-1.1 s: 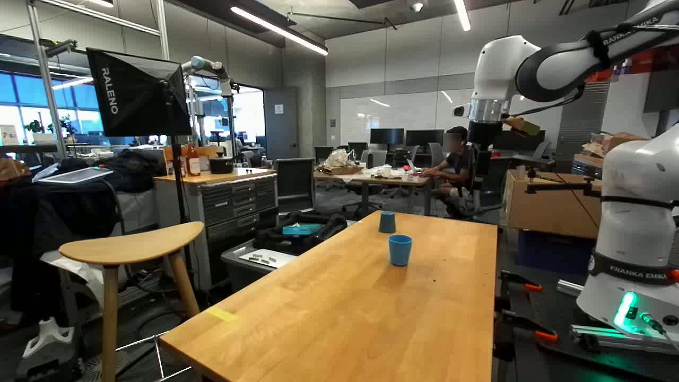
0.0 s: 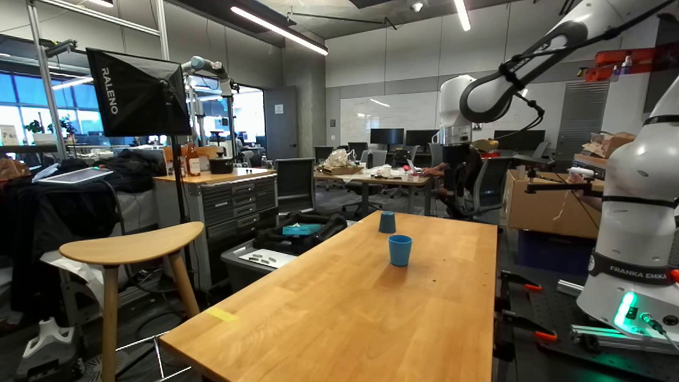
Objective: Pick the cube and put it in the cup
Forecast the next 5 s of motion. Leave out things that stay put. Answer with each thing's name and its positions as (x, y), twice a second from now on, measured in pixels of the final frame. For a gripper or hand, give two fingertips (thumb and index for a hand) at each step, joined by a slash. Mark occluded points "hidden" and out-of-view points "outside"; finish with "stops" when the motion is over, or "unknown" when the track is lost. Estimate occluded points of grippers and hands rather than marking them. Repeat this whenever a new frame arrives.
operator's hand: outside outside outside (576, 204)/(569, 209) (587, 202)/(582, 208) (597, 179)/(592, 184) (598, 174)/(592, 180) (597, 158)/(590, 165) (597, 168)/(590, 174) (597, 180)/(590, 185) (595, 173)/(589, 179)
gripper: (459, 196)/(452, 202) (433, 213)/(417, 218) (405, 234)/(388, 240) (403, 248)/(386, 255) (410, 251)/(391, 257) (410, 253)/(400, 256) (410, 252)/(405, 253) (399, 232)/(393, 233) (397, 227)/(393, 228) (409, 238)/(405, 239) (410, 242)/(405, 243)

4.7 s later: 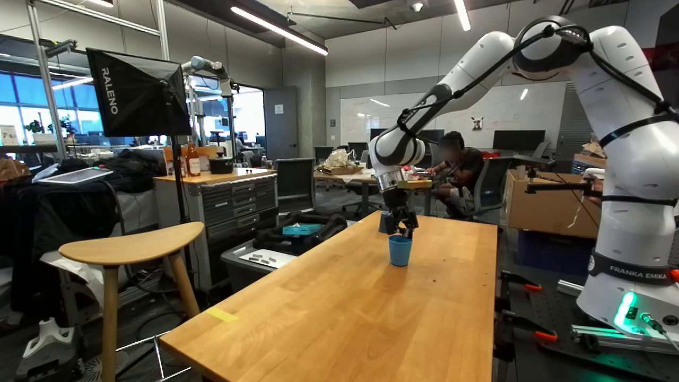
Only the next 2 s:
operator's hand: (595, 174)/(589, 179) (595, 172)/(589, 177) (594, 154)/(585, 161) (598, 146)/(589, 153) (602, 138)/(593, 145)
gripper: (411, 242)/(407, 243) (410, 239)/(402, 242) (403, 235)/(399, 237) (397, 214)/(395, 215) (396, 187)/(391, 191)

